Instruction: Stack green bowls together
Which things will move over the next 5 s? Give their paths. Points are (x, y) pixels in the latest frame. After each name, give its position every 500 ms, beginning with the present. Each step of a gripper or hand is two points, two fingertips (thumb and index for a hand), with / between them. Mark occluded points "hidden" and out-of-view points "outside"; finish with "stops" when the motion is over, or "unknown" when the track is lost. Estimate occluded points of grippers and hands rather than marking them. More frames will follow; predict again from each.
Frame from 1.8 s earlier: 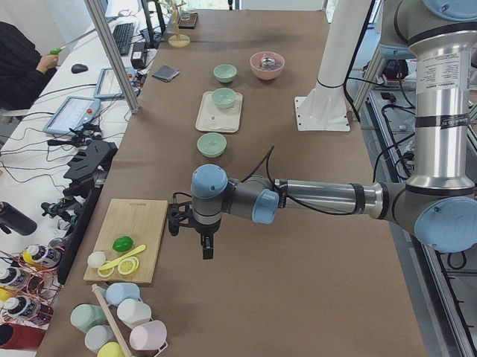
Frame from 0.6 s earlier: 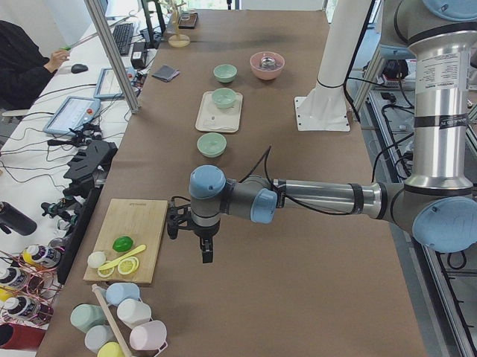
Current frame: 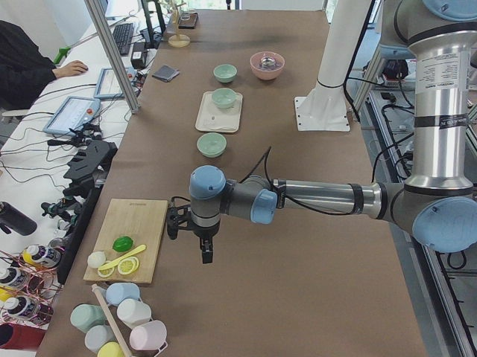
person's hand: (80, 73)/(87, 68) (80, 73)/(87, 68) (80, 73)/(87, 68) (80, 73)/(87, 68) (80, 73)/(87, 68) (80, 73)/(87, 68) (80, 73)/(87, 68) (70, 66)/(76, 64) (59, 58)/(65, 59) (62, 55)/(68, 56) (55, 62)/(61, 64)
robot's left gripper: (206, 259)/(205, 233) (206, 258)/(204, 233) (203, 255)/(202, 229) (201, 254)/(200, 228) (191, 234)/(193, 209) (184, 187)/(191, 167) (197, 162)/(198, 145) (206, 152)/(206, 136) (209, 156)/(209, 141) (210, 158)/(210, 146) (211, 152)/(211, 152)

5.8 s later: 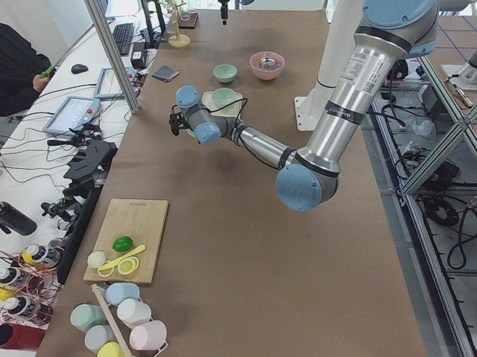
green bowl: (200, 127) (208, 111) (217, 94) (223, 89) (224, 90) (224, 92) stops
green bowl: (225, 73) (225, 73) (225, 73) (225, 73) (225, 73) (225, 73) (225, 73) (225, 73) (224, 71) (222, 66) (220, 61)
robot's left gripper: (204, 138)/(204, 138) (207, 117)/(206, 117) (219, 102)/(218, 101) (224, 95)/(223, 94) (225, 94)/(225, 93) (224, 98)/(224, 97) (225, 100)/(225, 99) (226, 102)/(224, 94) (226, 101)/(222, 86) (221, 96)/(216, 81) (212, 102)/(205, 87)
robot's right gripper: (226, 26)/(228, 21) (228, 43)/(230, 37) (228, 54)/(229, 49) (226, 63)/(227, 57) (227, 67)/(228, 60) (227, 67)/(228, 61) (227, 67)/(228, 61) (227, 68)/(228, 61) (229, 70)/(230, 64) (230, 71)/(230, 69) (223, 59)/(223, 58)

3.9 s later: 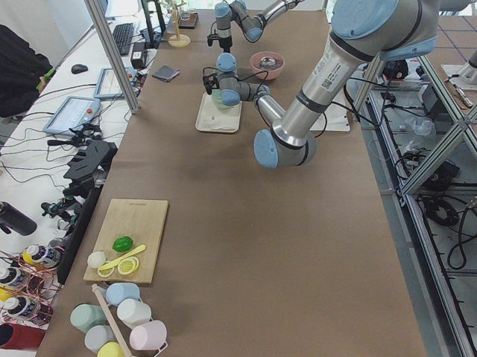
green bowl: (225, 73) (223, 67) (221, 62) (221, 64) (222, 74) (224, 83) hidden hidden hidden (223, 91) (223, 91)
robot's left gripper: (227, 102)/(222, 87) (223, 98)/(218, 83) (214, 97)/(208, 81) (207, 116)/(202, 100) (206, 117)/(202, 101) (203, 123)/(201, 106) (203, 124)/(202, 107) (203, 125)/(201, 108) (203, 126)/(201, 109) (203, 125)/(201, 108) (193, 135)/(193, 118)
robot's right gripper: (229, 70)/(230, 63) (230, 71)/(230, 68) (225, 63)/(226, 63) (220, 55)/(220, 54) (220, 66)/(220, 66) (224, 82)/(224, 82) (225, 85)/(225, 85) (225, 84)/(225, 84) (224, 84)/(225, 84) (219, 74)/(223, 72) (211, 51)/(217, 48)

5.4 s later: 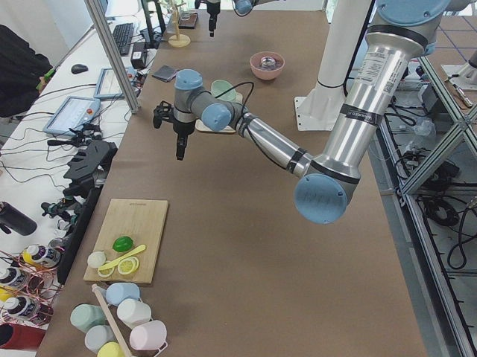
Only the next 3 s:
robot's left gripper: (181, 159)/(184, 142) (177, 193)/(184, 175) (183, 230)/(191, 208) (195, 252)/(200, 227) (204, 260)/(206, 234) stops
robot's right gripper: (213, 38)/(215, 31) (222, 15)/(221, 6) (236, 5)/outside (244, 5)/outside stops

